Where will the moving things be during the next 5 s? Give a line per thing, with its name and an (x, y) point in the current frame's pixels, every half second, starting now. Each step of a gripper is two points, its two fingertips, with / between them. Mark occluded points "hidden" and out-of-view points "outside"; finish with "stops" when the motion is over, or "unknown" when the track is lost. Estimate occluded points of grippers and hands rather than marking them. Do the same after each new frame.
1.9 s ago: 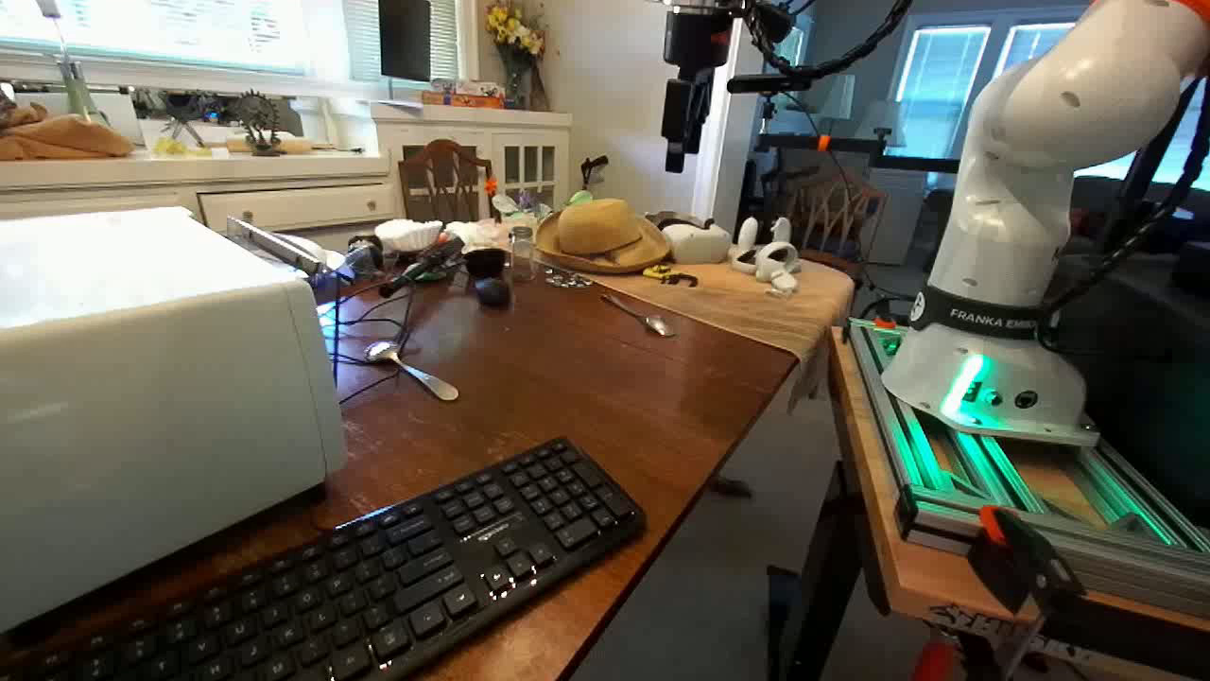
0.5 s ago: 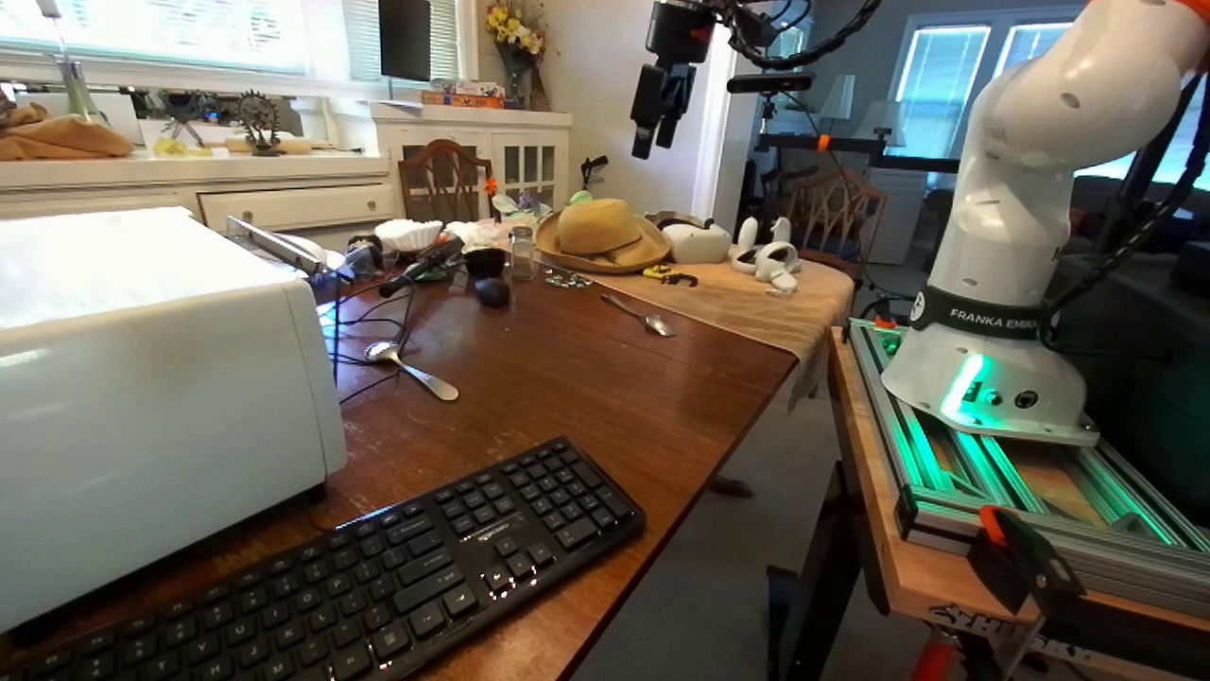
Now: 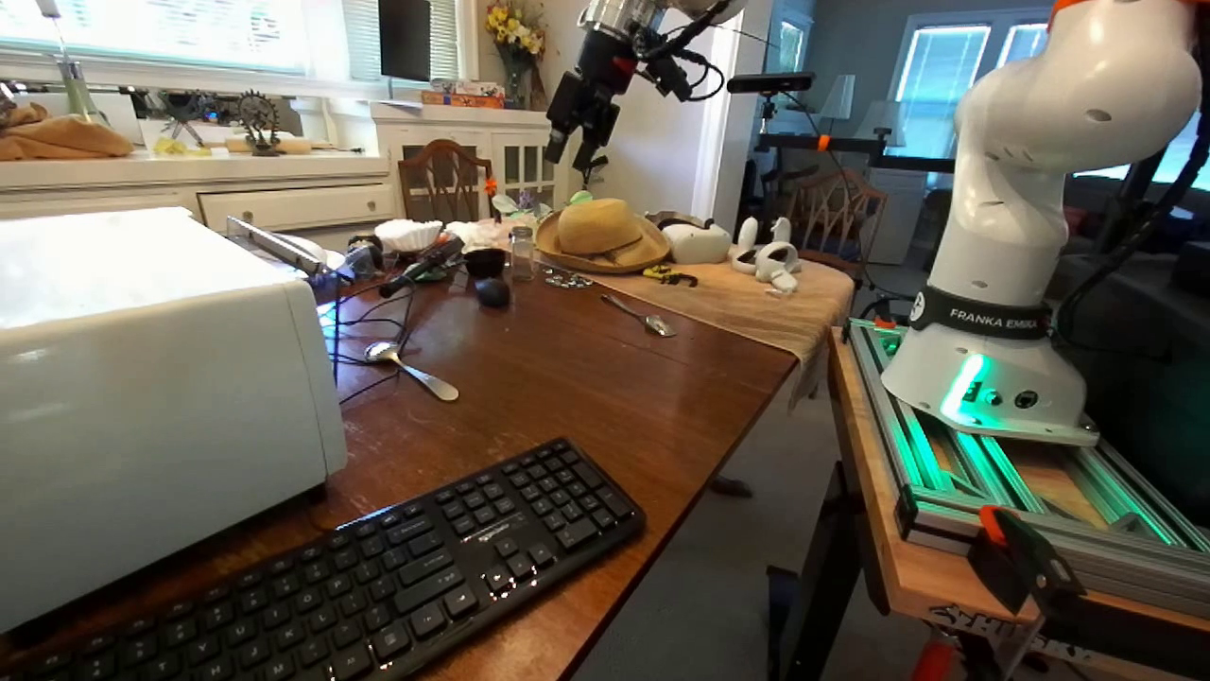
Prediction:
gripper: (579, 170)/(554, 163) (563, 177)/(537, 169) (496, 213)/(470, 199) (456, 274)/(430, 253) (443, 289)/(417, 266) (450, 322)/(418, 301) (441, 347)/(401, 330) (456, 347)/(399, 340) (476, 349)/(420, 350) (455, 358)/(401, 362) (449, 359)/(392, 364)

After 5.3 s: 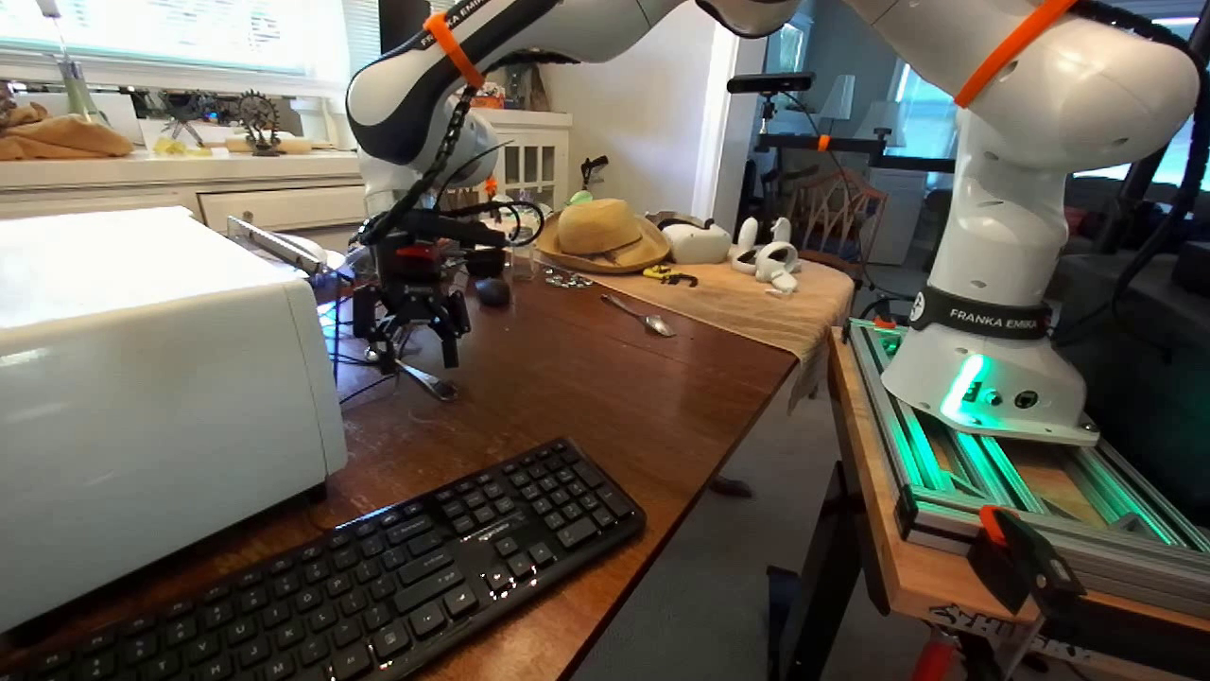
gripper: (452, 367)/(395, 374) (464, 365)/(411, 380) (450, 367)/(399, 383) (449, 375)/(405, 391) (456, 374)/(419, 388) (474, 367)/(429, 390) (473, 372)/(428, 394) (462, 384)/(444, 393) (469, 369)/(435, 388) stops

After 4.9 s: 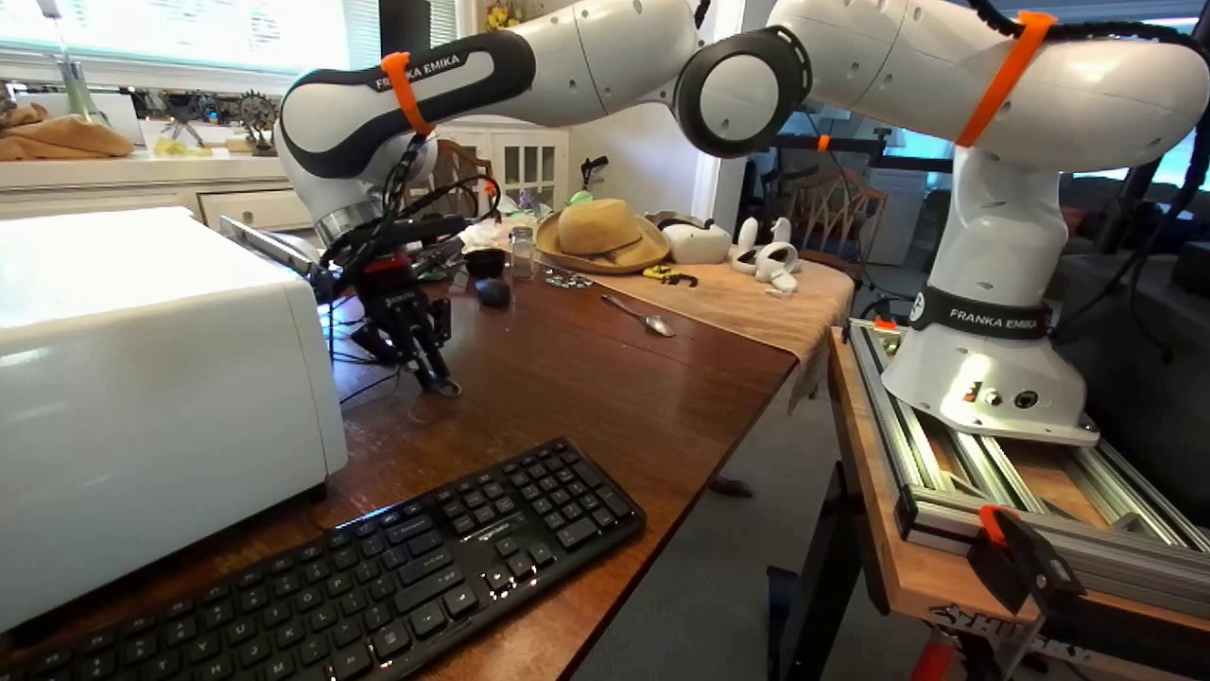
large metal spoon: (414, 367) (396, 364) (369, 360) (339, 355) (324, 342) (324, 329) (326, 327) (364, 311) (402, 296) (454, 273) (508, 255)
gripper: (447, 377)/(432, 385) (426, 378)/(421, 380) (400, 377)/(397, 378) (359, 365)/(356, 366) (340, 358)/(337, 358) (339, 347)/(335, 347) (343, 346)/(339, 346) (369, 342)/(365, 342) (382, 333)/(378, 332) (511, 277)/(508, 276) (530, 267)/(527, 266)

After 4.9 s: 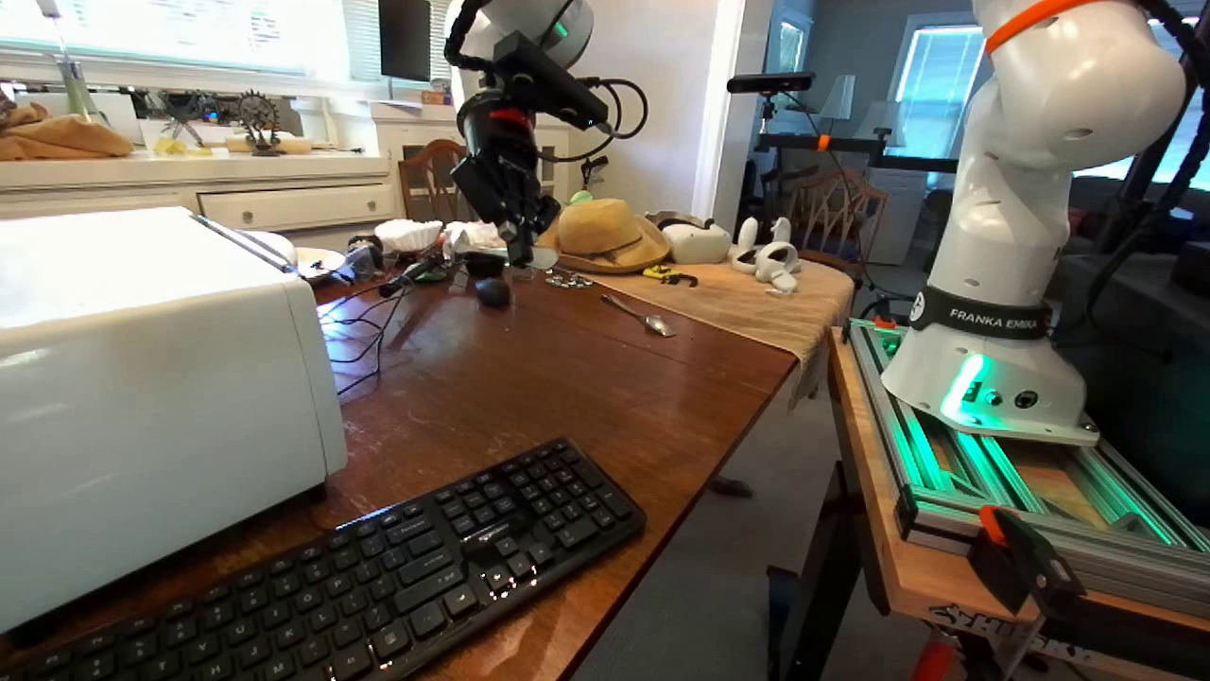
large metal spoon: (505, 252) (516, 264) (526, 271) (509, 276) (475, 281) (446, 283) (420, 281) (395, 280) (380, 280) (382, 287) (435, 330)
gripper: (529, 266)/(526, 265) (555, 273)/(552, 272) (584, 286)/(581, 285) (560, 278)/(558, 277) (534, 300)/(533, 299) (517, 282)/(515, 281) (482, 278)/(481, 277) (467, 292)/(465, 292) (445, 293)/(444, 293) (441, 300)/(439, 299) (456, 336)/(453, 336)

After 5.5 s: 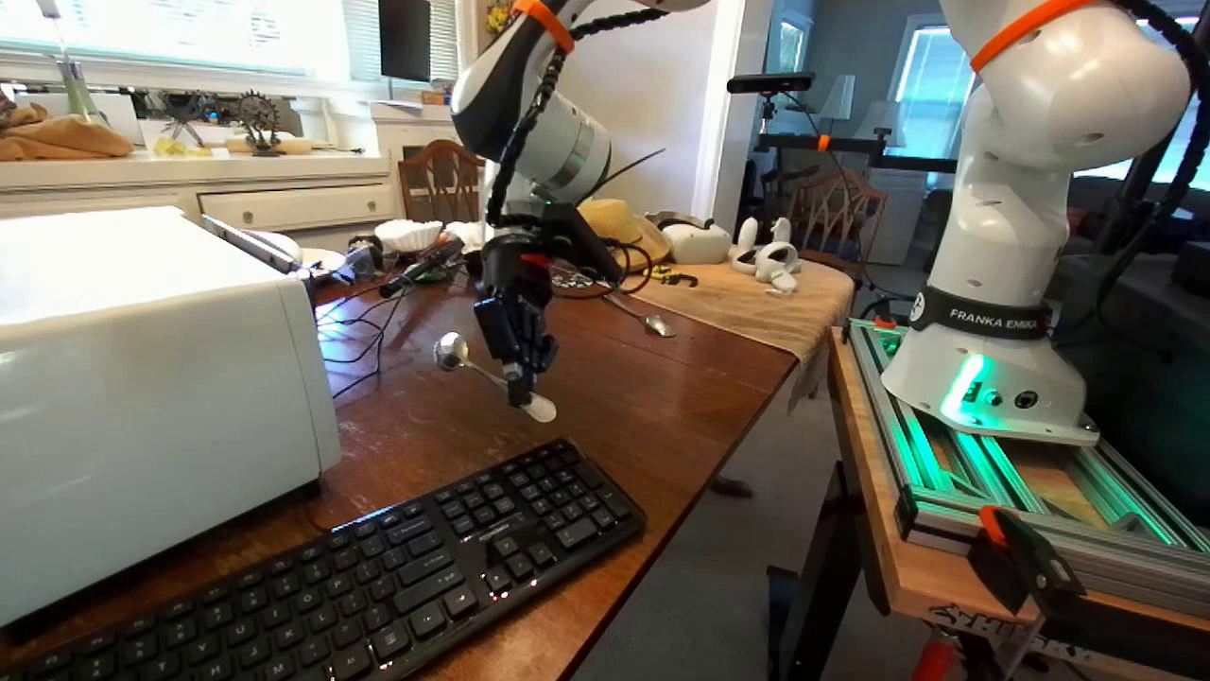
large metal spoon: (492, 376) (518, 345) (545, 314) (561, 272) (540, 211) (503, 162) (468, 154) (430, 155) (391, 188) (383, 198) (389, 189)
gripper: (525, 406)/(523, 405) (572, 395)/(571, 395) (603, 330)/(602, 329) (622, 298)/(621, 297) (588, 222)/(587, 221) (560, 187)/(558, 185) (539, 180)/(538, 178) (492, 183)/(491, 180) (454, 230)/(454, 227) (453, 232)/(453, 230) (475, 203)/(476, 200)

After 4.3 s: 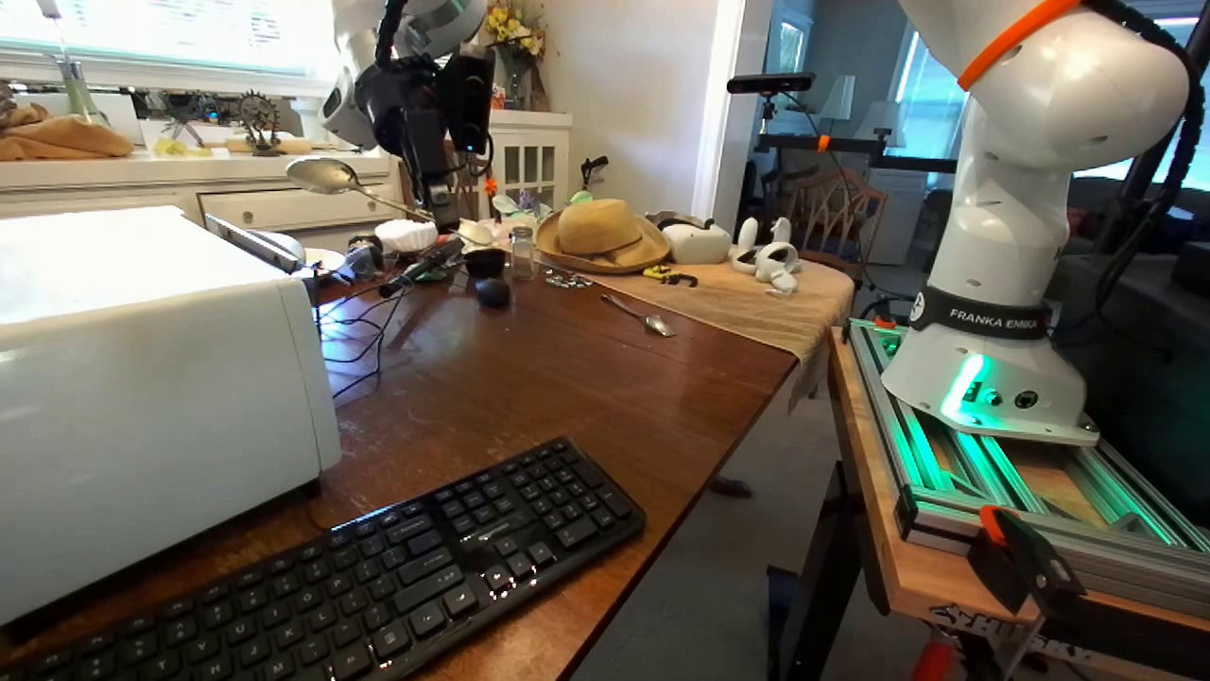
large metal spoon: (382, 200) (384, 195) (397, 180) (400, 195) (387, 210) (383, 195) (393, 176) (408, 190) (403, 210) (390, 217) (388, 226)
gripper: (453, 234)/(454, 231) (457, 228)/(458, 225) (487, 190)/(488, 187) (497, 223)/(497, 218) (483, 226)/(482, 221) (457, 188)/(454, 183) (467, 159)/(464, 154) (473, 171)/(470, 166) (463, 204)/(460, 200) (450, 206)/(448, 202) (450, 221)/(448, 217)

